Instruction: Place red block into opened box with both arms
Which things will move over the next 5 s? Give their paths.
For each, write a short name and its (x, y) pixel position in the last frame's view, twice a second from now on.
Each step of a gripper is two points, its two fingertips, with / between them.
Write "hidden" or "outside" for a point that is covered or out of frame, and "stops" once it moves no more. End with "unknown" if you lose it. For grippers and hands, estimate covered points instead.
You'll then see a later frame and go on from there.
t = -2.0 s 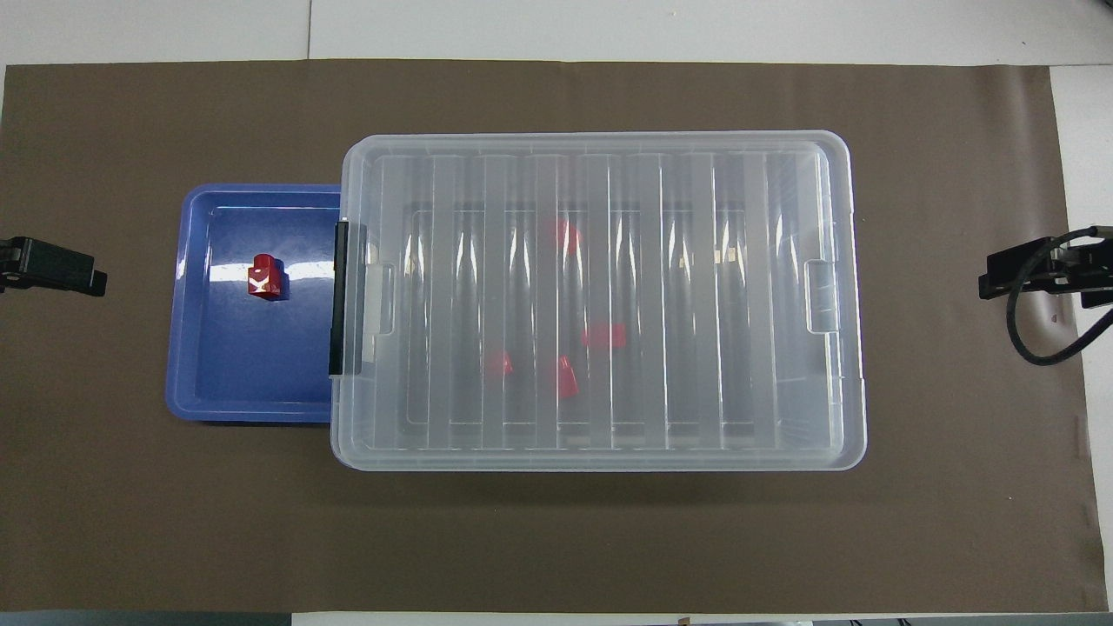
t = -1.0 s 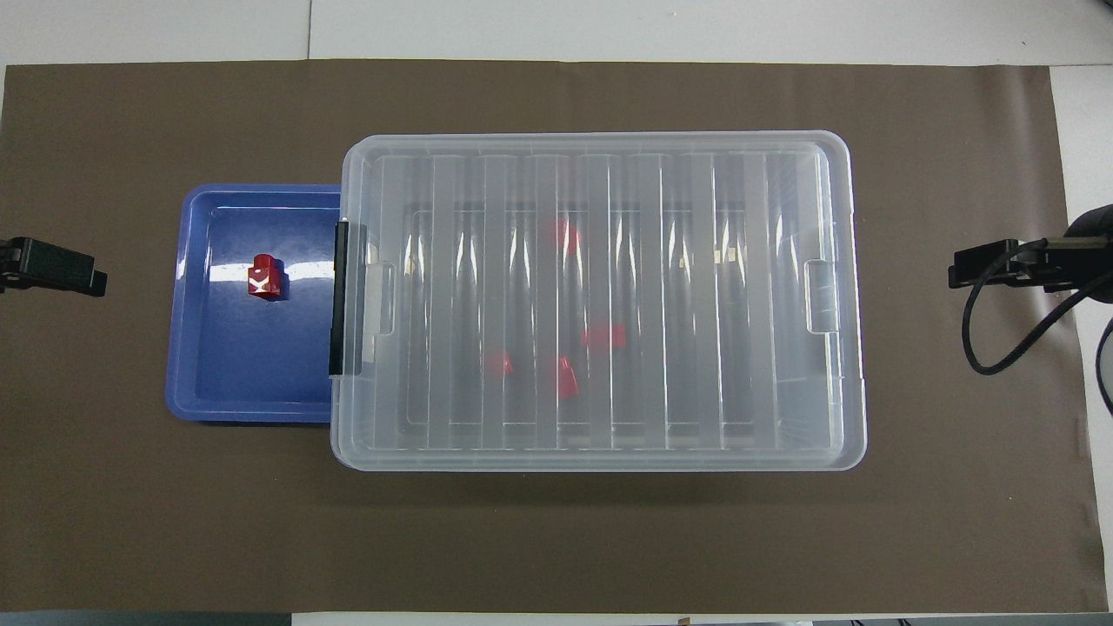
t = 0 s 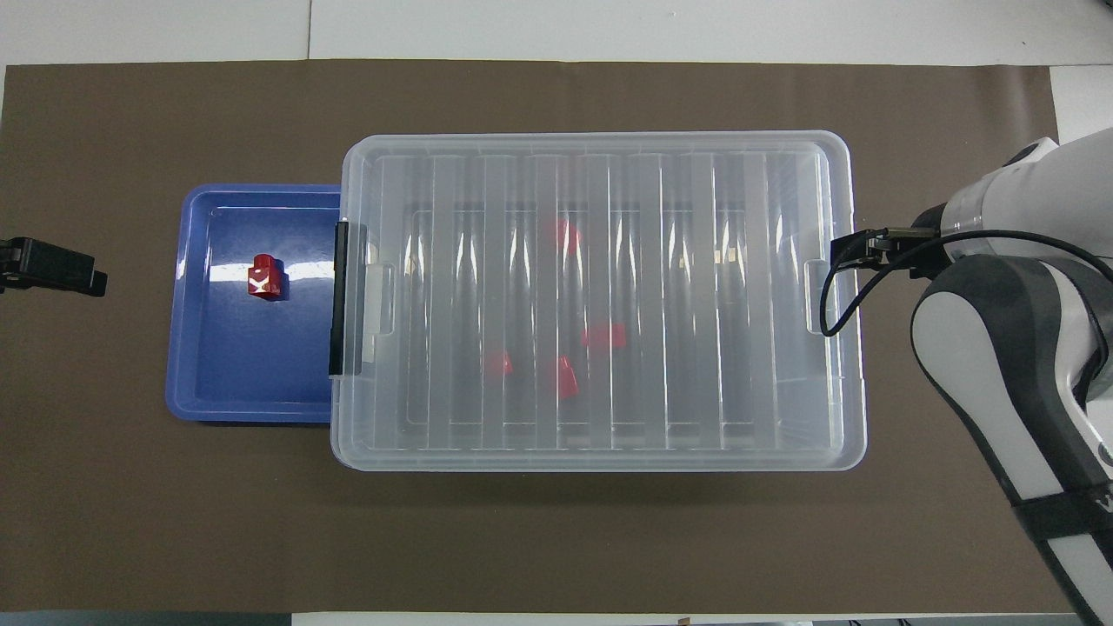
red block: (264, 277) (264, 277) (264, 277) (264, 277) (264, 277) (264, 277) (264, 277) (267, 275) (260, 264) (217, 235) (270, 237)
clear ribbed plastic lid: (602, 301) (602, 301) (614, 302) (641, 303) (675, 304) (713, 304) (738, 304) (762, 304) (775, 304) stops
robot's left gripper: (88, 282)/outside (88, 282)/outside (107, 270)/(15, 269) (192, 276)/(114, 272) (268, 272)/(202, 269) (290, 275)/(230, 275) (289, 273)/(230, 277) (279, 274)/(249, 275) (265, 258)/(243, 259) (227, 236)/(200, 236) (300, 243)/(271, 239)
robot's right gripper: (912, 266)/(840, 261) (907, 272)/(837, 268) (921, 269)/(849, 270) (959, 267)/(887, 271) (985, 267)/(913, 273) (1021, 269)/(949, 278) (1055, 273)/(984, 285) (1074, 273)/(1002, 287) (1081, 274)/(1009, 288) (1083, 274)/(1011, 288) (1085, 251)/(1006, 263)

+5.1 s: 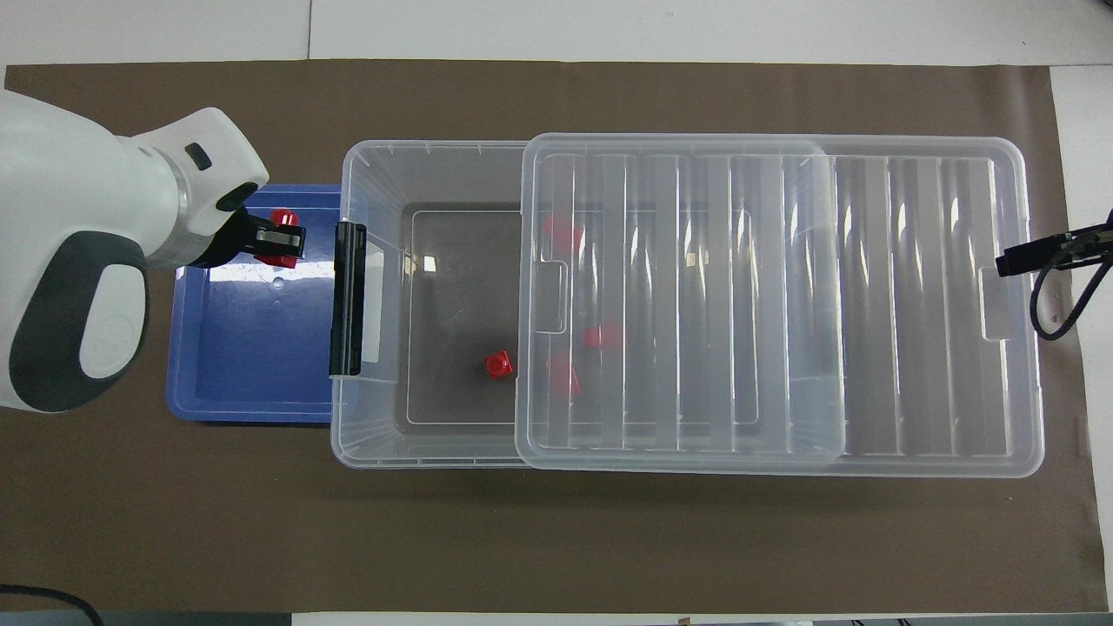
red block: (280, 238) (407, 262) (460, 276) (474, 279) stops
clear ribbed plastic lid: (777, 304) (777, 304) (777, 304) (777, 304) (777, 304) (777, 304) (777, 304) (771, 304) (733, 302) (694, 301) (645, 301)
robot's left gripper: (321, 246)/(293, 242) (433, 262)/(408, 260) (473, 269)/(450, 269) (484, 274)/(459, 275) (487, 271)/(424, 273) (444, 283)/(370, 286) (301, 259)/(219, 271) (163, 235)/(72, 244) (113, 255)/(16, 255) (115, 266)/(19, 266) (116, 274)/(19, 274)
robot's right gripper: (1082, 249)/(1001, 260) outside/(1031, 274) (1109, 282)/(1015, 283) outside/(1026, 286) (1110, 277)/(1063, 281) (1111, 280)/(1110, 280) (1072, 281)/(1071, 281) (1030, 284)/(1029, 284) (984, 278)/(984, 278) (924, 272)/(923, 272) (902, 272)/(901, 272)

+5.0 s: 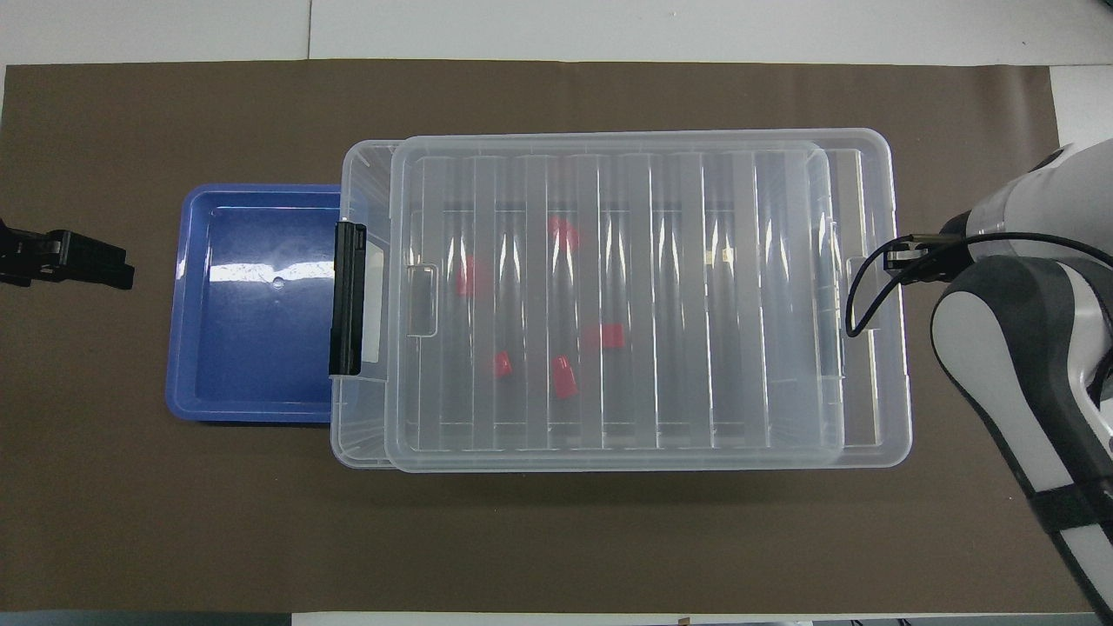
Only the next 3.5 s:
clear ribbed plastic lid: (645, 301) (629, 301) (611, 301) stops
robot's right gripper: (902, 272)/(901, 272) (886, 273)/(886, 273) (871, 274)/(870, 274) (865, 275)/(865, 275) (908, 276)/(908, 275) (999, 288)/(985, 286) (1081, 291)/(996, 280) outside/(1023, 273)

